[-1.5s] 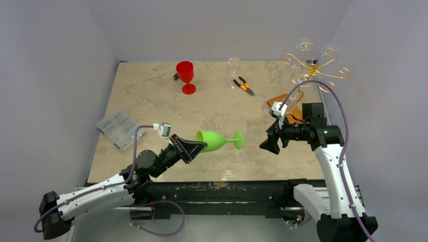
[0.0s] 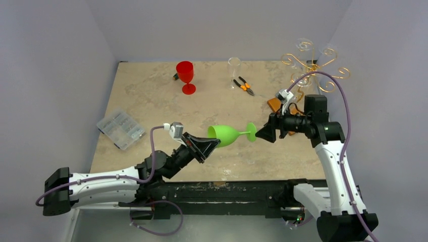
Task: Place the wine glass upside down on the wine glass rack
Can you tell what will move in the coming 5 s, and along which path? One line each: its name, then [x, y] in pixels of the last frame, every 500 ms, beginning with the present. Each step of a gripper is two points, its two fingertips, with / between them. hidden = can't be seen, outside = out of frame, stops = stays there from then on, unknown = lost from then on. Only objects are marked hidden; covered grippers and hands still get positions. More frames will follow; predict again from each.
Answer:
green wine glass: [230, 135] [232, 133] [235, 131] [238, 134] [243, 136] [256, 120] [299, 78] [343, 38] [368, 27] [374, 35] [371, 44]
robot's left gripper: [219, 139]/[219, 139] [224, 137]/[224, 137] [226, 136]/[226, 136] [228, 138]/[228, 138] [216, 134]/[222, 143] [177, 117]/[194, 131] [158, 115]/[179, 128] stops
robot's right gripper: [256, 134]/[263, 127] [258, 129]/[262, 127] [258, 127]/[260, 126] [258, 126]/[258, 126] [261, 122]/[261, 122] [281, 99]/[281, 99] [334, 62]/[334, 62] [385, 27]/[385, 27] [395, 13]/[395, 13] [391, 22]/[391, 22] [394, 25]/[394, 25]

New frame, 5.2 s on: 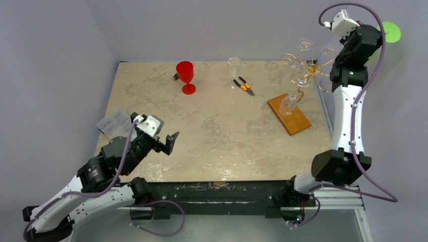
green wine glass: [370, 47] [363, 57] [355, 64] [346, 65] [339, 67] [334, 69] [331, 72] [329, 76] [327, 79] [329, 81] [336, 82]
robot's right gripper: [385, 31]/[385, 31] [369, 44]/[369, 44] [360, 52]/[360, 52] [357, 53]/[357, 53] [351, 54]/[351, 54] [345, 55]/[345, 55] [341, 59]/[341, 59] [340, 61]/[340, 61] [338, 65]/[338, 65] [344, 65]/[344, 65] [350, 67]/[350, 67]

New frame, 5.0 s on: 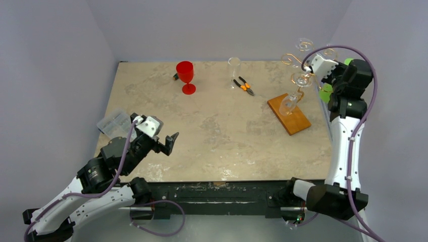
green wine glass: [337, 82] [335, 82] [332, 81] [328, 83] [326, 85] [326, 85] [326, 85] [329, 84] [332, 84] stops
robot's right gripper: [351, 67]/[351, 67] [350, 67]/[350, 67] [344, 64]/[344, 64] [342, 67]/[342, 67] [341, 68]/[341, 68] [338, 68]/[339, 67] [335, 68]/[337, 66] [332, 69]/[335, 66] [329, 69]/[332, 65] [329, 63]/[334, 58] [309, 76]/[325, 64]

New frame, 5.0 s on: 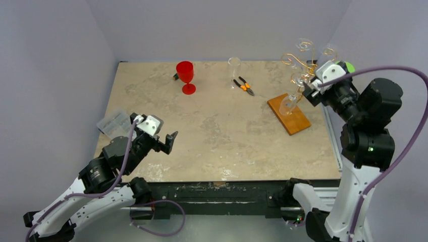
red wine glass: [186, 76] [186, 76] [186, 76] [186, 76] [186, 76] [186, 76] [186, 76] [188, 77] [189, 78] [198, 98] [209, 120]
robot's left gripper: [156, 118]/[177, 131] [158, 117]/[178, 130] [158, 114]/[179, 126] [164, 106]/[186, 115] [162, 85]/[180, 84] [166, 74]/[182, 66] [167, 67]/[179, 62] [172, 69]/[178, 68] [178, 72]/[178, 72] [177, 82]/[177, 82] [189, 124]/[189, 124]
robot's right gripper: [306, 80]/[321, 67] [273, 134]/[282, 116] [265, 158]/[270, 140] [261, 161]/[265, 145] [262, 156]/[267, 140] [262, 155]/[268, 139] stops

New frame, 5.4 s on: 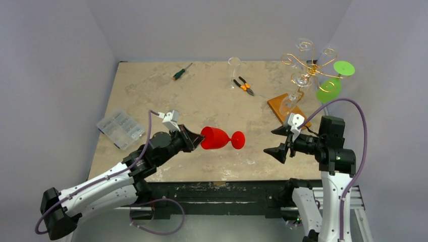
red wine glass: [221, 138] [230, 140] [239, 136] [244, 135] [251, 135] [262, 130] [300, 133] [319, 131] [322, 129] [323, 126] [324, 124]
robot's left gripper: [204, 136]/[204, 136] [213, 138]/[213, 138] [221, 133]/[221, 133] [226, 131]/[226, 131] [231, 133]/[231, 133] [201, 130]/[215, 143] [167, 115]/[186, 126] [160, 121]/[180, 132] stops
robot's right gripper: [264, 148]/[271, 133] [264, 139]/[272, 127] [266, 128]/[276, 123] [269, 127]/[274, 126] [271, 128]/[271, 128] [288, 113]/[288, 113] [318, 114]/[318, 114] [335, 113]/[335, 113] [337, 111]/[337, 111] [338, 109]/[338, 109] [338, 106]/[338, 106]

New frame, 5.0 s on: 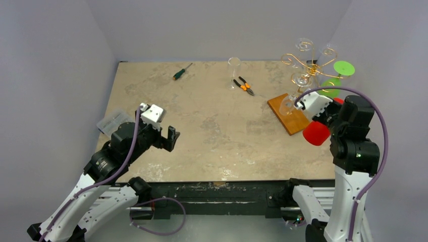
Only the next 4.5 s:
red wine glass: [324, 124] [325, 117] [327, 105] [325, 99] [323, 97] [322, 97] [319, 97] [315, 99] [315, 102] [318, 104]
robot's right gripper: [338, 106]/[338, 106] [340, 100]/[340, 100] [341, 88]/[341, 88] [339, 81]/[339, 81] [334, 80]/[334, 80] [332, 80]/[332, 80] [328, 79]/[328, 79] [324, 80]/[324, 80] [324, 85]/[324, 85] [328, 87]/[328, 87]

